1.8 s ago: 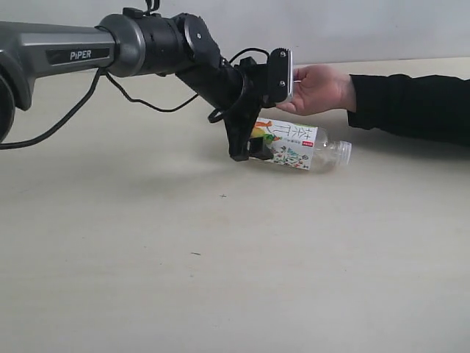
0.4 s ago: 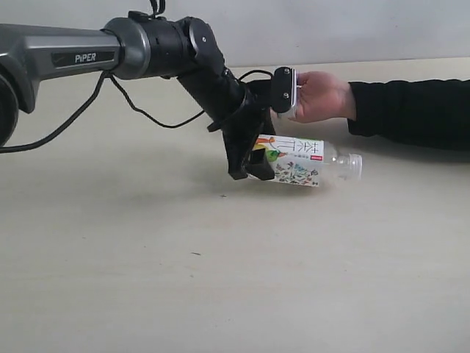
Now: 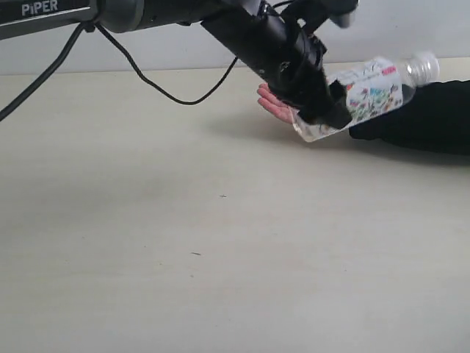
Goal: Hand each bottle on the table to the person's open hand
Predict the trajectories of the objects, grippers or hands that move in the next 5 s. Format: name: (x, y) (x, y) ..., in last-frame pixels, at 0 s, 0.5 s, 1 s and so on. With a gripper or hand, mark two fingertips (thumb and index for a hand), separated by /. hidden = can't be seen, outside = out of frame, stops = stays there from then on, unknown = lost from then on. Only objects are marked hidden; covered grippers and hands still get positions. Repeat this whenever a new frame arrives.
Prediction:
clear plastic bottle with colorful label: (364, 96) (332, 47) (315, 54) (310, 79) (308, 85) (307, 89) (386, 85) hidden hidden hidden hidden
person's hand: (289, 81)/(261, 85) (288, 81)/(261, 85) (289, 80)/(263, 86) (300, 77)/(268, 89) (305, 75)/(271, 91) (309, 76)/(277, 91) (382, 51)/(358, 71) outside outside outside outside
robot's left gripper: (345, 103)/(372, 135) (328, 58)/(380, 39) (325, 86)/(369, 61) (320, 118)/(358, 96) (321, 117)/(358, 94) (314, 124)/(362, 98) (314, 100)/(364, 88) (314, 89)/(315, 89) (238, 26)/(239, 27) outside outside

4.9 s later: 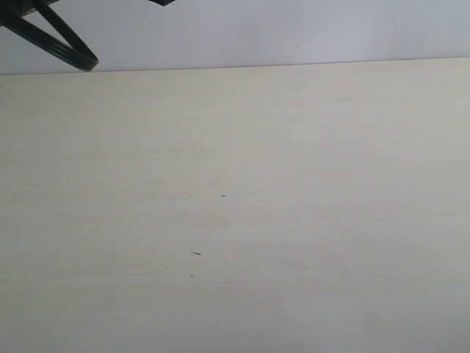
robot's left gripper: outside outside outside outside (53, 42)/(53, 42) (47, 61)/(48, 61) outside outside outside outside outside

